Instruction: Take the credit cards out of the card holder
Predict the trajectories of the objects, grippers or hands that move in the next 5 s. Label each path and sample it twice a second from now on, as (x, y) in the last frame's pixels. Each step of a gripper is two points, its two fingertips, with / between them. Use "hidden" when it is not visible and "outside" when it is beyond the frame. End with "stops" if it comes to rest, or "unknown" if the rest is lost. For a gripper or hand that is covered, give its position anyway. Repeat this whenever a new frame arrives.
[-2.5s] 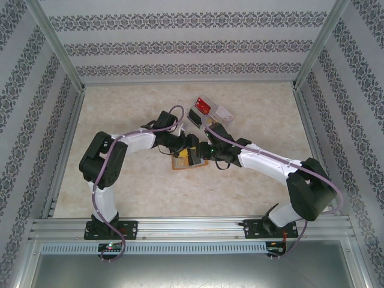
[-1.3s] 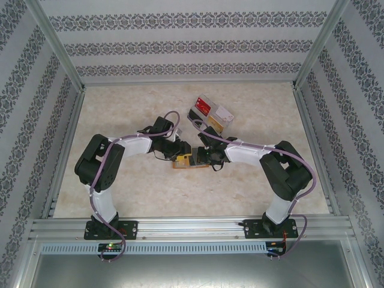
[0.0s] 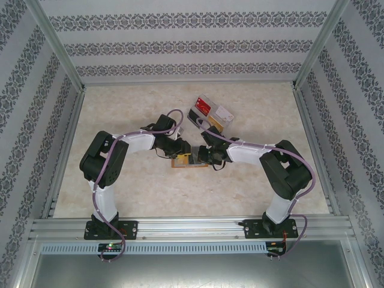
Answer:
black credit card: (195, 155) (194, 155) (194, 154) (190, 153) (180, 139) (182, 127) (185, 123) (186, 120) (191, 113) stops
robot's left gripper: (179, 150)/(184, 149) (180, 150)/(185, 149) (184, 151)/(187, 150) (184, 149)/(184, 149) (166, 134)/(166, 134) (172, 122)/(173, 122) (178, 116)/(178, 116) (178, 114)/(178, 114) (155, 130)/(166, 121) (125, 139)/(142, 128) (125, 140)/(142, 130)
robot's right gripper: (199, 159)/(201, 159) (199, 159)/(200, 159) (198, 159)/(200, 159) (198, 159)/(200, 159) (193, 151)/(202, 154) (192, 130)/(201, 135) (189, 125)/(193, 130) (191, 124)/(191, 125) (196, 120)/(196, 120) (195, 111)/(195, 111) (194, 113)/(195, 113)

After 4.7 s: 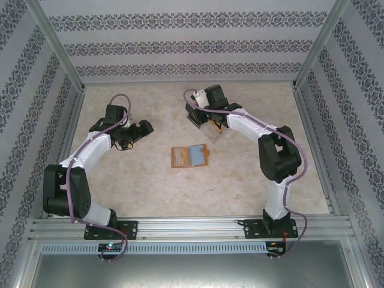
robot's left gripper: (124, 139)/(141, 129) (126, 141)/(144, 132) (127, 142)/(145, 132) (128, 142)/(145, 132) (129, 142)/(147, 132) (145, 143)/(162, 136) (158, 148)/(169, 143) (165, 152)/(171, 149) (168, 153)/(171, 151) stops
robot's right gripper: (194, 112)/(195, 112) (195, 113)/(196, 113) (196, 116)/(197, 116) (196, 117)/(199, 114) (199, 113)/(207, 110) (192, 143)/(200, 142) (185, 156)/(189, 157) stops

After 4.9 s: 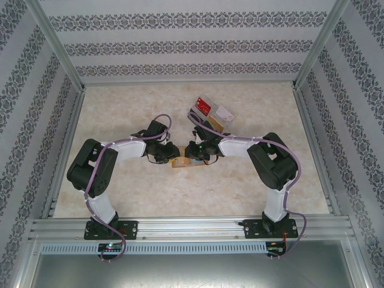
robot's left gripper: (168, 153)/(172, 152) (167, 152)/(173, 150) (171, 152)/(174, 150) (171, 153)/(174, 152) (171, 153)/(174, 152) (169, 152)/(174, 151) (161, 145)/(171, 142) (133, 143)/(152, 135) (123, 144)/(143, 138) (120, 146)/(141, 140) (120, 146)/(141, 141)
robot's right gripper: (184, 156)/(187, 156) (189, 155)/(189, 155) (189, 155)/(190, 155) (188, 153)/(192, 155) (187, 155)/(190, 155) (191, 154)/(192, 154) (198, 150)/(198, 150) (212, 129)/(212, 129) (210, 114)/(211, 114) (213, 120)/(213, 119) (215, 121)/(215, 121)

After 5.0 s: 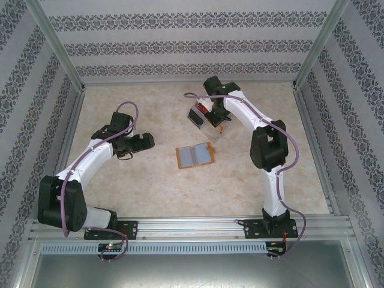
robot's left gripper: (120, 146)/(141, 141) (121, 146)/(141, 141) (126, 147)/(146, 142) (140, 147)/(158, 140) (156, 151)/(173, 145) (166, 154)/(174, 151) (167, 151)/(174, 149) (167, 153)/(174, 151) (171, 154)/(176, 152) (178, 150)/(184, 148) (188, 148)/(196, 144)
robot's right gripper: (215, 121)/(215, 121) (212, 122)/(219, 117) (205, 135)/(217, 131) (201, 157)/(209, 157) (202, 158)/(210, 157) (198, 160)/(206, 159) (198, 160)/(205, 160) (199, 160)/(204, 159) (199, 160)/(204, 159) (199, 160)/(204, 159) (201, 155)/(207, 155)

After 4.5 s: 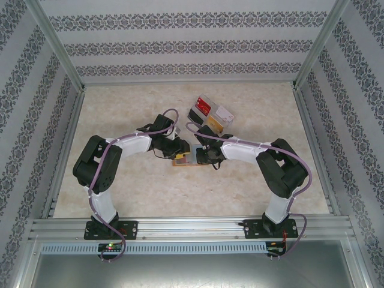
red credit card: (183, 155) (183, 155) (183, 155) (183, 155) (183, 155) (183, 155) (183, 155) (183, 155) (185, 154) (189, 154) (194, 154)
robot's left gripper: (178, 150)/(184, 148) (188, 148)/(196, 144) (188, 140)/(197, 135) (161, 149)/(170, 144) (165, 152)/(170, 148) (168, 153)/(173, 150) (168, 155)/(173, 152) (169, 154)/(174, 152) (171, 155)/(176, 153) (172, 154)/(177, 152) (186, 148)/(192, 145)
robot's right gripper: (199, 160)/(204, 159) (201, 155)/(207, 155) (201, 154)/(206, 154) (186, 156)/(192, 156) (186, 159)/(191, 159) (187, 159)/(191, 159) (187, 159)/(191, 159) (187, 159)/(191, 159) (187, 159)/(191, 158) (189, 158)/(194, 158) (198, 145)/(205, 146)

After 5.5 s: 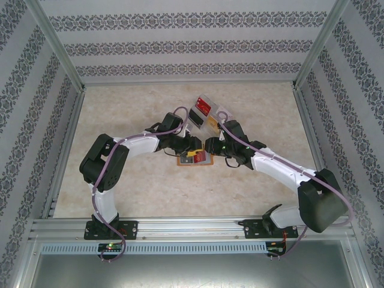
red credit card: (199, 154) (199, 154) (199, 154) (199, 154) (199, 154) (196, 154) (182, 146) (184, 132) (187, 118) (185, 118) (191, 121)
robot's left gripper: (192, 146)/(198, 144) (185, 149)/(190, 147) (185, 152)/(190, 150) (187, 152)/(191, 150) (188, 152)/(191, 151) (186, 151)/(187, 151) (172, 144)/(172, 144) (173, 123)/(174, 123) (177, 115)/(177, 114) (174, 114)/(174, 114) (158, 126)/(167, 116)
robot's right gripper: (205, 145)/(210, 146) (203, 155)/(206, 155) (203, 157)/(206, 157) (202, 157)/(206, 157) (203, 157)/(206, 157) (203, 157)/(206, 157) (198, 144)/(207, 146) (190, 126)/(198, 131) (189, 119)/(191, 122) (190, 119)/(191, 121) (194, 122)/(194, 122)

